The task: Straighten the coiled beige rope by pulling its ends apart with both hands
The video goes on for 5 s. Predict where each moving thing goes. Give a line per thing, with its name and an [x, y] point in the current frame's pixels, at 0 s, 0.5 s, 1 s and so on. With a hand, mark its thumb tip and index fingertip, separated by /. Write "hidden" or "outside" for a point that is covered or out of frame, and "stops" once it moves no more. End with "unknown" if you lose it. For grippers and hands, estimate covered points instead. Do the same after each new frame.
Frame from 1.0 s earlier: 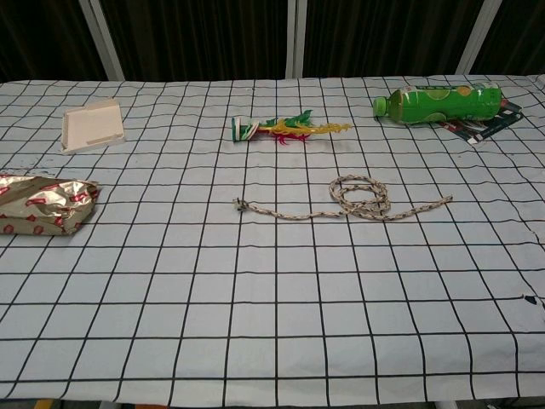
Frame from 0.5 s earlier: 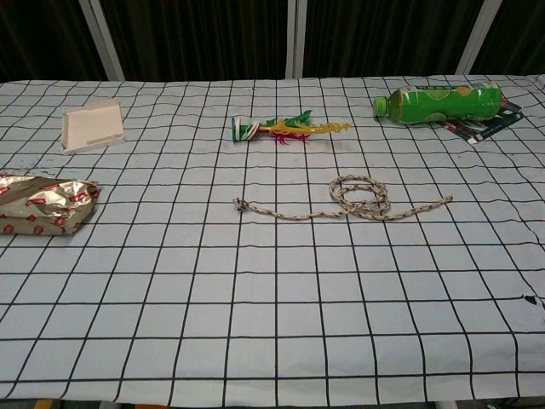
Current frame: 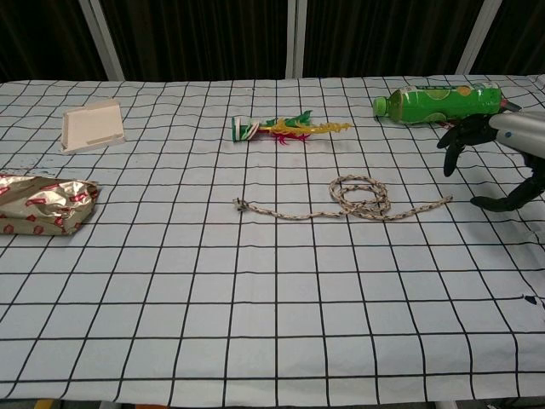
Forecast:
left robot hand: outside outside outside outside outside outside outside [215, 194]/[236, 163] [251, 202]/[263, 181] [265, 217]/[272, 201] [267, 218]/[270, 209]
right robot hand: [472, 201]/[447, 175] [435, 209]/[424, 194] [430, 210]/[424, 200] [427, 209]/[418, 200] [426, 206]/[419, 200] [425, 199]/[420, 194] [420, 181]/[414, 177] [418, 169]/[412, 164] [415, 168]/[409, 163] [416, 170]/[411, 165] [417, 171]/[411, 167]

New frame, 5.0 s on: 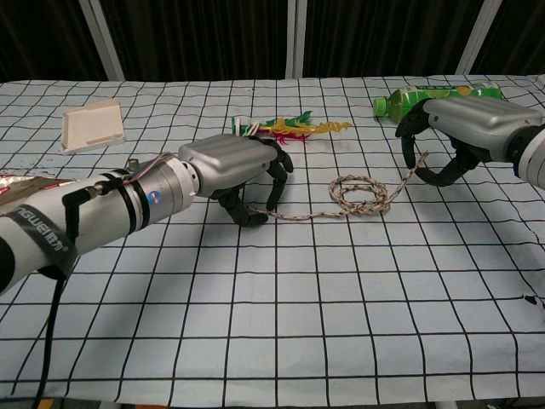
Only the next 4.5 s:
beige braided rope: [347, 197] [348, 197] [349, 196] [351, 187] [321, 173] [308, 152] [311, 175] [318, 186] stops
left robot hand: [267, 218]/[270, 209] [268, 216]/[268, 209] [268, 213]/[268, 207] [250, 193]/[250, 187] [119, 154]/[120, 148] [79, 158]/[80, 152] [90, 167]/[90, 161] [93, 175]/[110, 157] [50, 128]/[67, 65] outside
right robot hand: [417, 171]/[411, 167] [420, 171]/[414, 167] [422, 171]/[416, 167] [443, 157]/[438, 153] [538, 135]/[533, 130] outside [543, 167]/[543, 161] [543, 180]/[536, 165] outside outside

